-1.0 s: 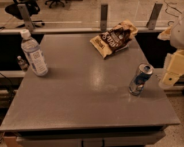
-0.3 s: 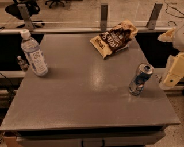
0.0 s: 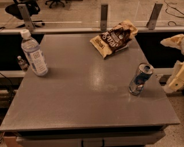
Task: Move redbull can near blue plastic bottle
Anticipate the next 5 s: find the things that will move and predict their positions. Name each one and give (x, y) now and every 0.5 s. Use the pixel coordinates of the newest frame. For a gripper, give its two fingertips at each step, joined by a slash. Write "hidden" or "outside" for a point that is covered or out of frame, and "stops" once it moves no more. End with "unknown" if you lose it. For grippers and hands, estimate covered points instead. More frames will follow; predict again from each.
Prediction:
blue and silver Red Bull can: (141, 79) (141, 79) (141, 79) (141, 79) (141, 79) (140, 78) (138, 77) (134, 68) (126, 67) (107, 65) (88, 63)
robot gripper: (162, 42)/(166, 90) (159, 47)/(165, 92) (153, 53)/(161, 95) (146, 58)/(154, 94) (138, 62)/(147, 93) (135, 69)/(139, 86) (135, 70)/(137, 83) (131, 61)/(133, 74) (124, 61)/(126, 73) (105, 59)/(107, 71) (87, 57)/(87, 69)

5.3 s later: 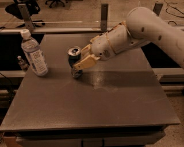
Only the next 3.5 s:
blue and silver Red Bull can: (75, 62) (63, 60) (53, 60) (52, 60) (52, 60) (52, 61) stops
robot gripper: (74, 55)/(74, 67) (62, 53)/(62, 65) (53, 54)/(52, 65) (52, 54)/(51, 65) (52, 54)/(51, 65) (53, 52)/(53, 68) (54, 49)/(56, 72) (57, 46)/(59, 74)

